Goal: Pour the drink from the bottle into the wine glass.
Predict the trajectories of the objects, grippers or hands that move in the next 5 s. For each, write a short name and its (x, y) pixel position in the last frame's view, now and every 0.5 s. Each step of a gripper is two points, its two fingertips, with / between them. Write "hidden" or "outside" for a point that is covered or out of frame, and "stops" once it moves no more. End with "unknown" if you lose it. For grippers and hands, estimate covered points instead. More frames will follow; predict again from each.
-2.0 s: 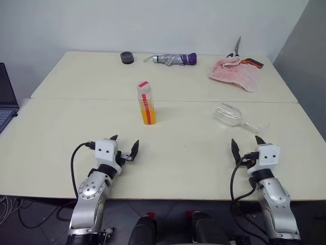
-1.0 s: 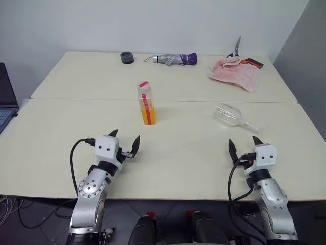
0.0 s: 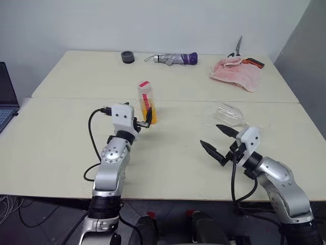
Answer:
clear bottle of orange drink: (147, 105) (147, 105) (147, 105) (148, 104) (149, 105) (155, 108) (178, 119) (196, 137) (200, 139) (200, 139) (202, 137)
bottle cap with red stripe: (145, 85) (145, 85) (145, 85) (146, 85) (147, 85) (155, 89) (179, 102) (200, 121) (205, 124) (206, 124) (208, 122)
left gripper: (128, 102)/(151, 107) (134, 96)/(158, 100) (137, 91)/(160, 93) (139, 91)/(157, 92) (142, 91)/(156, 92) (151, 94)/(164, 97) (177, 106)/(187, 113) (200, 122)/(205, 136) (203, 125)/(210, 140) stops
right gripper: (200, 140)/(216, 125) (197, 144)/(211, 127) (194, 141)/(207, 123) (193, 141)/(207, 122) (193, 140)/(205, 121) (192, 141)/(206, 123) (199, 146)/(215, 127) (201, 131)/(218, 113) (190, 128)/(206, 109) (194, 125)/(202, 114) (194, 123)/(207, 111)

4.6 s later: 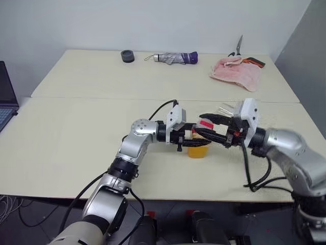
clear bottle of orange drink: (200, 139) (203, 137) (205, 134) (205, 133) (203, 133) (202, 133) (205, 132) (203, 131) (199, 129) stops
bottle cap with red stripe: (206, 125) (208, 122) (210, 119) (211, 118) (207, 118) (207, 118) (211, 117) (209, 116) (203, 112) stops
left gripper: (204, 126)/(211, 141) (205, 123)/(213, 138) (207, 121)/(214, 135) (207, 120)/(214, 134) (204, 120)/(212, 134) (203, 120)/(211, 135) (206, 119)/(213, 135) (205, 119)/(212, 133) (202, 116)/(209, 130) stops
right gripper: (194, 129)/(199, 116) (194, 121)/(208, 110) (195, 114)/(218, 104) (198, 112)/(213, 106) (196, 118)/(209, 105) (197, 121)/(212, 104) (196, 111)/(216, 102) (196, 114)/(208, 106) (193, 118)/(203, 101) (192, 116)/(209, 99) (196, 116)/(215, 100)

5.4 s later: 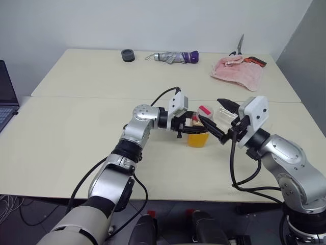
clear bottle of orange drink: (200, 128) (196, 128) (196, 127) (196, 127) (197, 127) (197, 127) (197, 127) (197, 128) (197, 127) (191, 123) (185, 118)
bottle cap with red stripe: (205, 112) (201, 112) (200, 111) (201, 111) (201, 111) (202, 111) (202, 111) (202, 111) (203, 109) (240, 134) (252, 156)
left gripper: (203, 115)/(208, 130) (200, 114)/(207, 129) (200, 114)/(206, 128) (200, 114)/(206, 129) (200, 114)/(206, 128) (201, 114)/(206, 128) (201, 114)/(207, 129) (201, 114)/(207, 129) (200, 114)/(207, 129) (194, 110)/(201, 124) (187, 107)/(195, 119)
right gripper: (199, 115)/(217, 100) (203, 116)/(222, 101) (206, 114)/(225, 99) (200, 119)/(219, 103) (198, 127)/(214, 111) (202, 123)/(219, 105) (198, 116)/(211, 101) (193, 114)/(202, 103) (194, 112)/(201, 100) (232, 134)/(242, 128) (242, 152)/(258, 149)

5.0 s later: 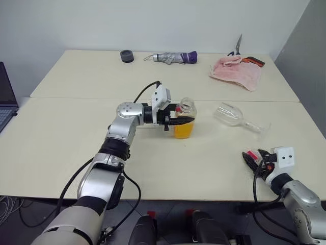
clear bottle of orange drink: (185, 118) (146, 100) (110, 97) (105, 98) (107, 98) (110, 98) (102, 99) (104, 99) (103, 99) stops
clear wine glass: (240, 119) (237, 118) (244, 120) (241, 119) (242, 120) (244, 121) (238, 119) (240, 119) (226, 114) (204, 106) (181, 99)
left gripper: (187, 107)/(195, 119) (142, 88)/(154, 94) (104, 87)/(117, 89) (93, 93)/(115, 96) (103, 103)/(126, 110) (117, 116)/(138, 127) (162, 112)/(175, 132) (175, 123)/(182, 146) (170, 125)/(178, 148) (159, 124)/(168, 145) (147, 123)/(158, 142)
right gripper: (242, 152)/(258, 149) (202, 135)/(219, 118) (159, 132)/(171, 113) (156, 129)/(169, 111) (174, 133)/(189, 114) (198, 138)/(214, 119) (230, 132)/(243, 118) (237, 127)/(247, 114) (224, 123)/(231, 113) (201, 116)/(206, 109) (178, 109)/(181, 106)

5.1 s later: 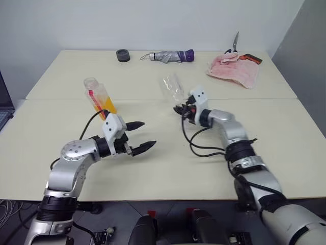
clear wine glass: (177, 97) (181, 104) (183, 111) (172, 106) (166, 106) (165, 108) (165, 108) (165, 108) (166, 108) stops
left gripper: (145, 123)/(156, 141) (139, 119)/(151, 137) (137, 119)/(149, 137) (134, 116)/(146, 134) (132, 111)/(145, 128) (130, 104)/(145, 121) (129, 102)/(145, 119) (121, 114)/(139, 128) (108, 110)/(127, 120) (94, 105)/(116, 112) (88, 99)/(110, 104)
right gripper: (173, 108)/(176, 105) (174, 109)/(177, 107) (175, 117)/(179, 116) (162, 111)/(166, 111) (158, 113)/(165, 108) (155, 118)/(167, 107) (161, 125)/(176, 114) (182, 139)/(196, 125) (181, 150)/(192, 130) (179, 160)/(189, 136) (178, 164)/(187, 138)

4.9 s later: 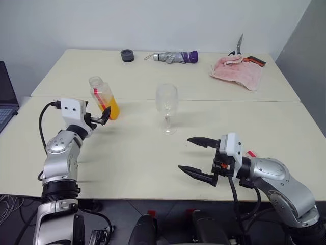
clear bottle of orange drink: (104, 99) (104, 99) (104, 99) (104, 99) (106, 97) (129, 81) (145, 69) (147, 69) (147, 66) (147, 63) (148, 60)
left gripper: (88, 101)/(110, 106) (89, 92)/(112, 97) (92, 89)/(116, 93) (93, 88)/(117, 92) (99, 88)/(113, 89) (125, 72)/(139, 76) (143, 56)/(156, 69) (151, 57)/(159, 74) (156, 56)/(157, 75) (159, 54)/(156, 75) (160, 52)/(155, 72)
right gripper: (178, 166)/(187, 139) (179, 157)/(189, 133) (176, 139)/(190, 117) (174, 136)/(188, 115) (173, 138)/(187, 116) (176, 135)/(191, 113) (176, 123)/(194, 105) (175, 121)/(193, 103) (176, 123)/(193, 105) stops

